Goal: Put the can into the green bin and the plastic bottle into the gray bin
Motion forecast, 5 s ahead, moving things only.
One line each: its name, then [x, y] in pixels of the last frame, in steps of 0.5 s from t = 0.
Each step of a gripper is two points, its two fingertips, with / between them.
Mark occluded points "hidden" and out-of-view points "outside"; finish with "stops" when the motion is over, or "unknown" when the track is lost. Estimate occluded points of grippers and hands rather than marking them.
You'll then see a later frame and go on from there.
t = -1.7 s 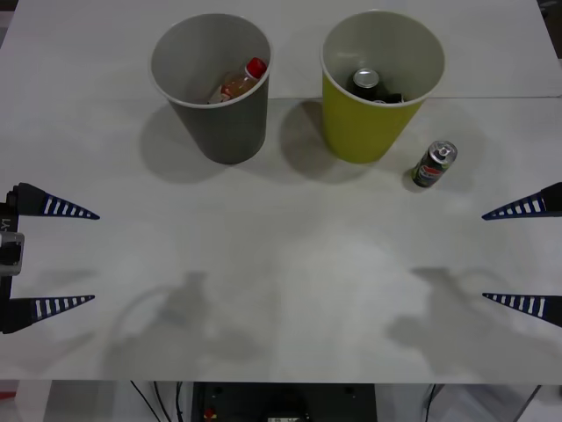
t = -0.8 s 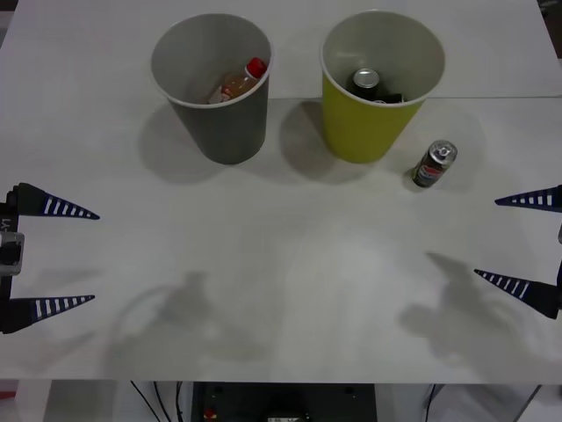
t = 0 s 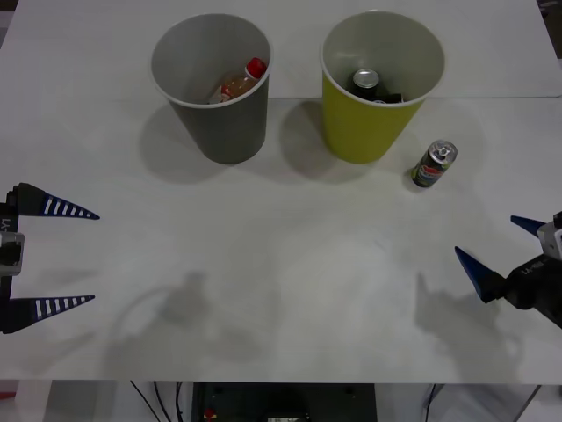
black Pepsi can with lime label: [434, 164] [434, 164] [434, 164] [434, 164] [434, 164] [434, 164] [434, 164] [435, 165] [452, 169] [469, 173] [511, 181]
robot's right gripper: [460, 248]/[513, 221] [462, 235]/[521, 225] [444, 225]/[499, 219] [428, 207]/[480, 201] [416, 188]/[468, 183] [411, 173]/[462, 168] [405, 160]/[455, 156] [408, 153]/[445, 150] [433, 151]/[437, 151] [455, 169]/[459, 169] [486, 178]/[489, 178]

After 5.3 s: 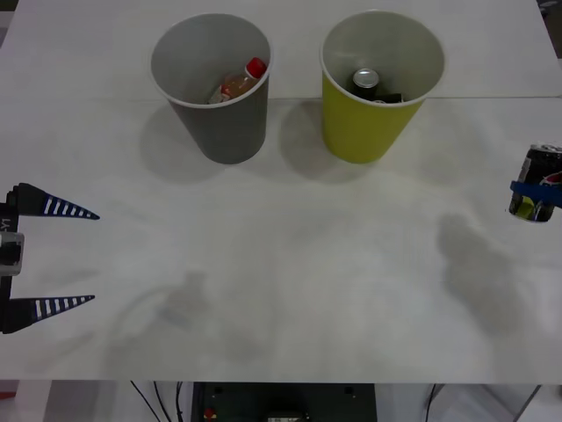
black Pepsi can with lime label: [537, 184] hidden [560, 48] [497, 41] [433, 34] [385, 36] [370, 58] [354, 79] [349, 86] stops
robot's right gripper: [515, 182]/[518, 182] outside outside [480, 14]/[484, 12] [400, 24]/[404, 22] [374, 45]/[397, 26] [400, 42]/[441, 7] [454, 84]/[483, 37] [488, 177]/[504, 112] [499, 247]/[508, 177] [495, 284]/[505, 214]

